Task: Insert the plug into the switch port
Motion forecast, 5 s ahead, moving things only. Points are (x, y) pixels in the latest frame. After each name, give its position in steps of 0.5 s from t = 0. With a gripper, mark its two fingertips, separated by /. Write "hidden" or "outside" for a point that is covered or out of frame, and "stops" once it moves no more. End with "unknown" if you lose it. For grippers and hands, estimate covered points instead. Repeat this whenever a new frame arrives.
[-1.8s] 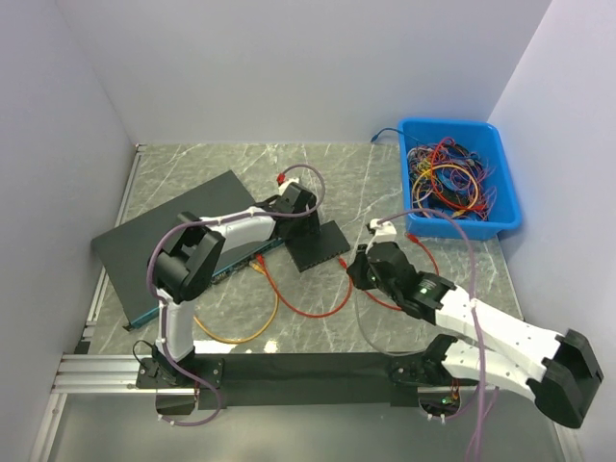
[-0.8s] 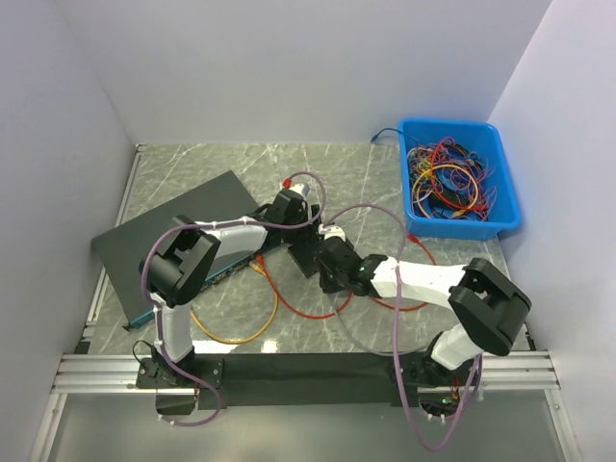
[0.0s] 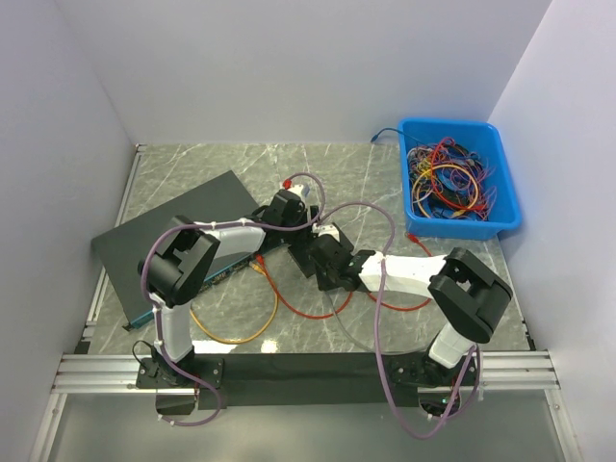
robot's right gripper: (321, 281)/(322, 281) (318, 280)/(320, 280) (316, 279)/(318, 278) (323, 277)/(325, 276) (323, 275)/(325, 275) (322, 274)/(324, 273) (320, 272)/(321, 271) (313, 272)/(320, 269) (326, 272)/(343, 268) (353, 270)/(366, 269) (324, 285)/(332, 283)

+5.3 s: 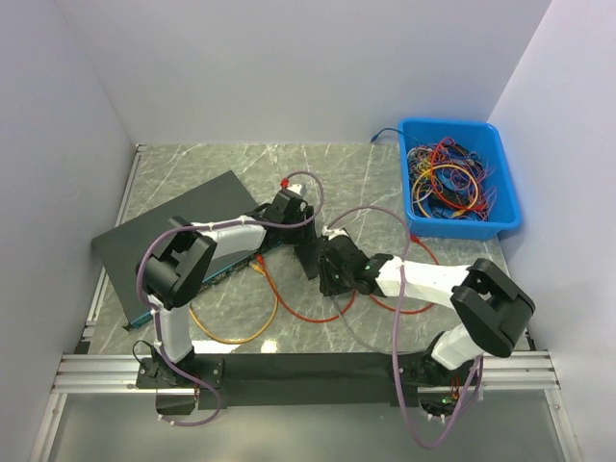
red ethernet cable: (409, 288) (409, 288) (409, 288) (409, 288) (410, 289) (410, 289) (410, 289) (410, 289) (410, 289) (407, 296) (406, 304)
robot's left gripper: (297, 238)/(315, 238) (304, 242)/(321, 243) (306, 242)/(323, 243) (306, 242)/(323, 243) (309, 247)/(326, 246) (310, 247)/(328, 247) (295, 249)/(314, 250) (287, 252)/(306, 253) (285, 255)/(304, 255) stops
robot's right gripper: (321, 289)/(329, 287) (324, 288)/(324, 288) (325, 286)/(325, 286) (325, 286)/(325, 286) (315, 267)/(315, 267) (322, 256)/(331, 254) (367, 251)/(397, 254) (357, 275)/(383, 276) (360, 288)/(374, 289) (356, 291)/(367, 291) (359, 291)/(362, 291)

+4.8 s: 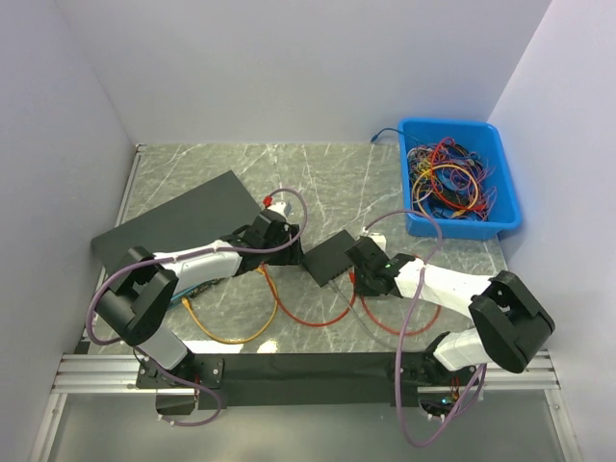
red ethernet cable: (404, 303) (408, 304) (377, 290) (364, 284) (362, 286) (358, 286) (357, 287) (354, 287) (352, 287) (351, 287) (364, 289)
robot's left gripper: (284, 256)/(303, 257) (284, 254)/(302, 254) (293, 259)/(306, 258) (300, 263)/(312, 261) (294, 254)/(309, 250) (305, 254)/(312, 252) (310, 251)/(310, 251) stops
robot's right gripper: (358, 291)/(361, 291) (362, 278)/(365, 278) (323, 265)/(325, 264) (314, 261)/(316, 260) (313, 263)/(315, 263) (308, 265)/(310, 264) (297, 271)/(318, 263) (302, 273)/(314, 267) (305, 273)/(312, 270) stops

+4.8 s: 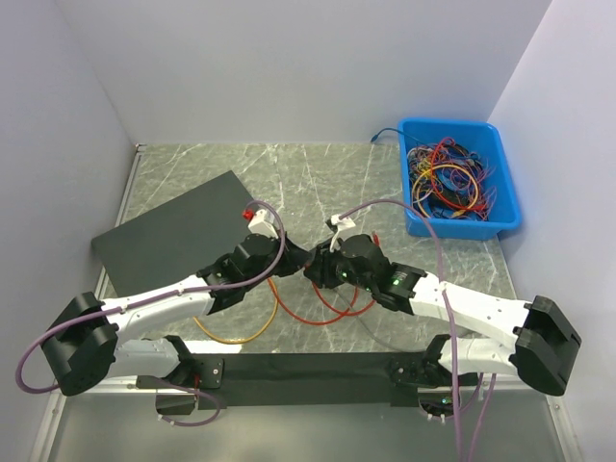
small black network switch: (333, 258) (333, 258) (333, 258) (333, 258) (333, 258) (333, 258) (331, 257) (325, 255) (320, 253) (313, 252) (306, 252)
grey ethernet cable: (367, 332) (367, 332) (367, 332) (367, 332) (367, 332) (367, 332) (366, 332) (364, 331) (361, 330) (357, 331) (354, 332)
red ethernet cable: (350, 287) (378, 292) (405, 297) (412, 303) (407, 302) (405, 300) (404, 300) (399, 297) (395, 292) (388, 287) (382, 282)
robot's left gripper: (310, 254)/(310, 254) (308, 255)/(311, 254) (296, 247)/(319, 241) (298, 230)/(319, 226) (315, 229)/(334, 227) (320, 236)/(337, 235) (325, 234)/(341, 233) (327, 233)/(342, 233) (325, 231)/(340, 233) (315, 231)/(330, 233) (312, 232)/(327, 235)
robot's right gripper: (304, 272)/(311, 269) (308, 269)/(308, 269) (362, 256)/(362, 256) (370, 278)/(370, 278) (357, 274)/(357, 274) (354, 275)/(354, 275) (353, 272)/(353, 272) (344, 271)/(344, 271) (341, 269)/(341, 269) (328, 268)/(328, 268) (328, 268)/(328, 268)

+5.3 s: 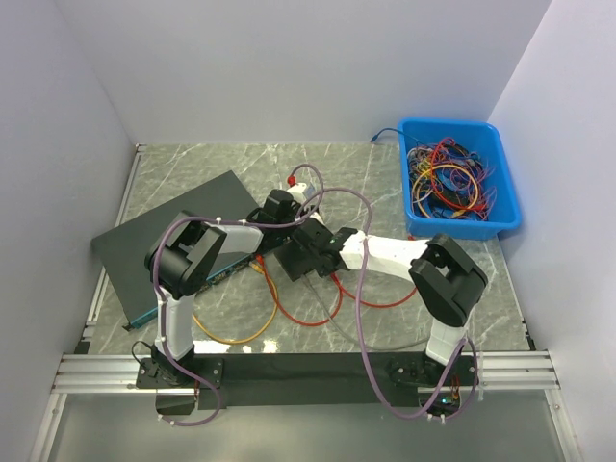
robot's left gripper: (311, 233)/(326, 236) (312, 233)/(326, 237) (311, 233)/(324, 236) (309, 230)/(322, 232) (309, 228)/(323, 230) (313, 227)/(328, 230) (320, 229)/(334, 232) (320, 229)/(335, 232) (321, 228)/(336, 232) (318, 231)/(333, 233) (308, 209)/(326, 212)
robot's right gripper: (327, 268)/(327, 268) (327, 266)/(327, 266) (324, 265)/(324, 265) (320, 263)/(320, 263) (323, 261)/(323, 261) (328, 259)/(328, 259) (335, 258)/(335, 258) (335, 258)/(335, 258) (334, 260)/(336, 260) (328, 236)/(341, 234) (336, 261)/(350, 258)

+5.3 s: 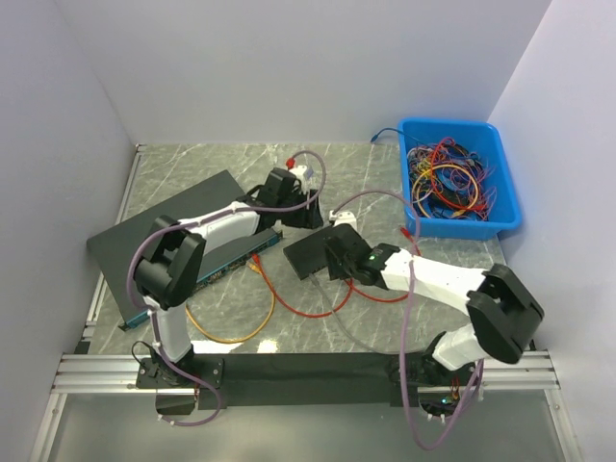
robot's left gripper: (305, 221)/(322, 223) (308, 231)/(323, 233) (311, 235)/(326, 237) (314, 235)/(328, 238) (314, 232)/(328, 235) (308, 229)/(323, 231) (286, 197)/(304, 199) (233, 230)/(254, 229) (183, 247)/(211, 243) (141, 264)/(174, 261) (128, 286)/(150, 284)
robot's right gripper: (332, 269)/(344, 265) (334, 274)/(343, 272) (338, 273)/(340, 272) (338, 271)/(340, 270) (338, 270)/(340, 269) (325, 256)/(346, 251) (323, 260)/(352, 252) (336, 281)/(363, 270) (351, 289)/(379, 278) (357, 295)/(384, 283) (366, 301)/(392, 289)

